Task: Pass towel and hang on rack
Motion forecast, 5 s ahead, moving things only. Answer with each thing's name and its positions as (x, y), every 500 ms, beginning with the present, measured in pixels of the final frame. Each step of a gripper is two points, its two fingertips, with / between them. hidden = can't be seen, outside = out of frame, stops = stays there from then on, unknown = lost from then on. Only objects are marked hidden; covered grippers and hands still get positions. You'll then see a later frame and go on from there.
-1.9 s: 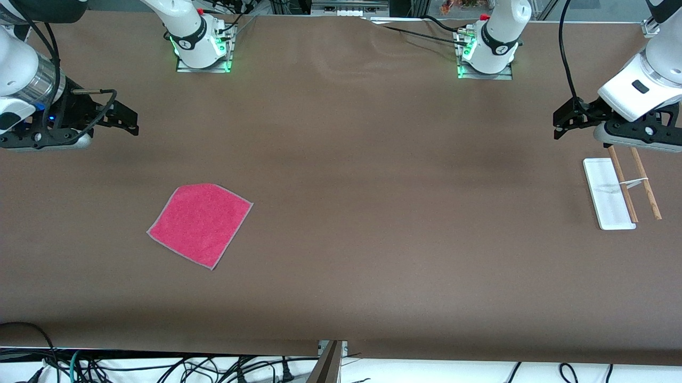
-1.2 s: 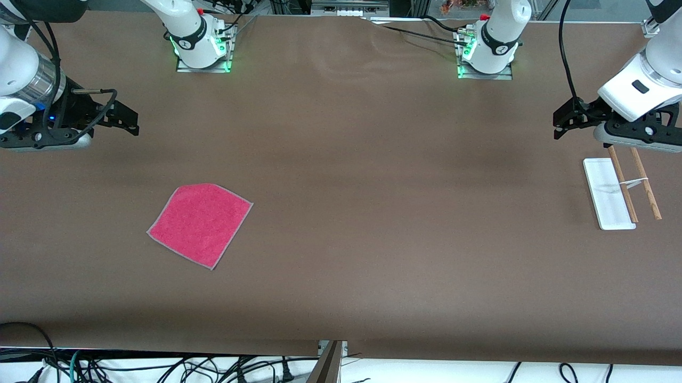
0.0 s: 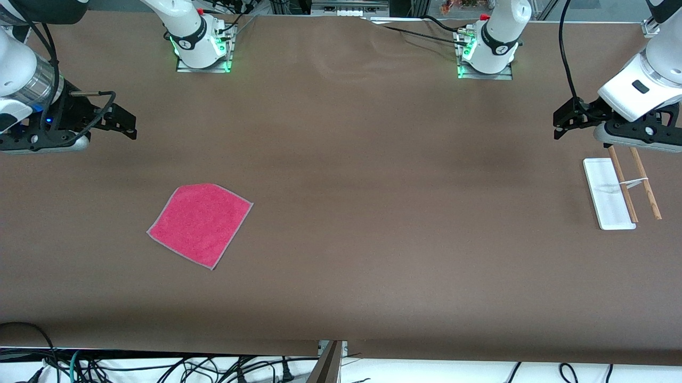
pink towel: (201, 223) (201, 223) (201, 223) (201, 223) (201, 223) (201, 223) (201, 223) (203, 223) (204, 222) (203, 215) (225, 192)
robot's left gripper: (557, 135)/(602, 142) (557, 135)/(602, 142) (557, 135)/(602, 142) (557, 135)/(602, 142) (557, 135)/(602, 142) (557, 136)/(602, 142) (557, 136)/(602, 142) (557, 136)/(602, 142) (557, 136)/(602, 142) (557, 136)/(602, 142) (543, 133)/(584, 142)
robot's right gripper: (91, 138)/(133, 135) (93, 136)/(135, 130) (101, 188)/(139, 178) (121, 224)/(153, 214) (130, 231)/(158, 223) (142, 235)/(163, 228) (148, 233)/(158, 230) (155, 232)/(155, 232) (159, 224)/(159, 223) (170, 200)/(171, 200) (201, 165)/(201, 165)

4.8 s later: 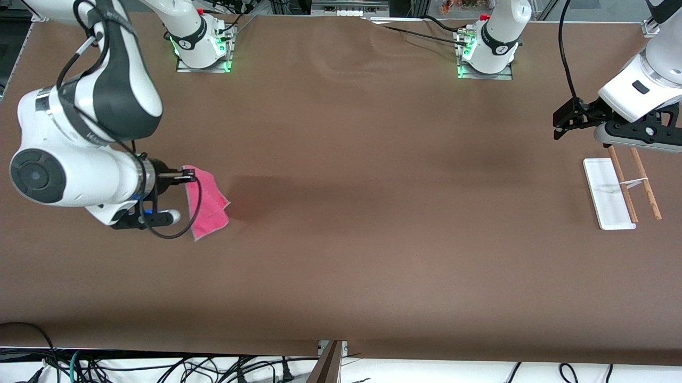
pink towel: (206, 203) (259, 172) (314, 139) (342, 128) (354, 123) (355, 122) (354, 122) (351, 130) (356, 146) (390, 156) (466, 166)
robot's left gripper: (556, 136)/(601, 142) (502, 134)/(535, 145) (427, 118)/(449, 140) (402, 131)/(409, 161) (376, 129)/(376, 160) (367, 119)/(365, 150) (362, 125)/(361, 143) (361, 133)/(361, 134) (363, 134)/(363, 135) (394, 134)/(394, 135) (479, 141)/(479, 142)
robot's right gripper: (186, 177)/(187, 177) (241, 141)/(242, 141) (312, 102)/(312, 102) (346, 87)/(346, 88) (357, 81)/(358, 82) (358, 82)/(359, 82) (359, 82)/(359, 83) (359, 83)/(359, 83) (333, 92)/(355, 104) (242, 122)/(277, 134) (156, 140)/(194, 143)

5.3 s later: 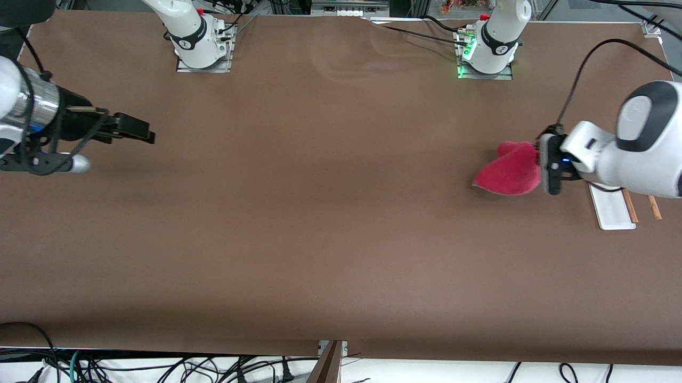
pink towel: (509, 171) (586, 169) (626, 176) (627, 180) (627, 178) stops
robot's left gripper: (530, 147)/(530, 148) (610, 145)/(610, 146) (653, 151)/(653, 151) (657, 155)/(658, 155) (659, 156)/(659, 157) (653, 159)/(653, 159) (651, 152)/(662, 167) outside (665, 141)/outside (607, 131)/(645, 151) (559, 128)/(600, 143)
robot's right gripper: (113, 139)/(152, 139) (88, 128)/(129, 129) (65, 129)/(107, 128) (67, 130)/(109, 128) (70, 133)/(111, 130) stops

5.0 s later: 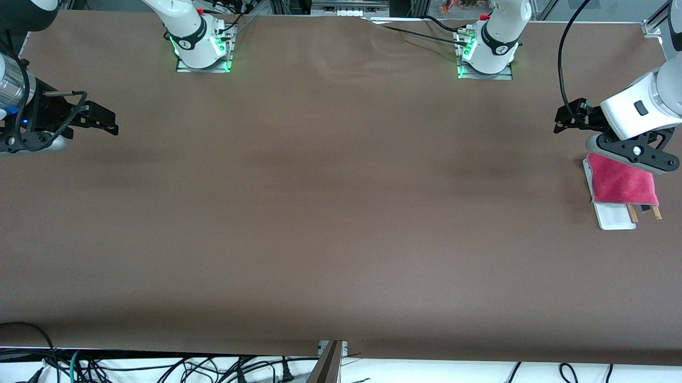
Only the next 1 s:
robot's left gripper: (558, 129)/(599, 143) (544, 121)/(585, 125) (553, 128)/(595, 131)

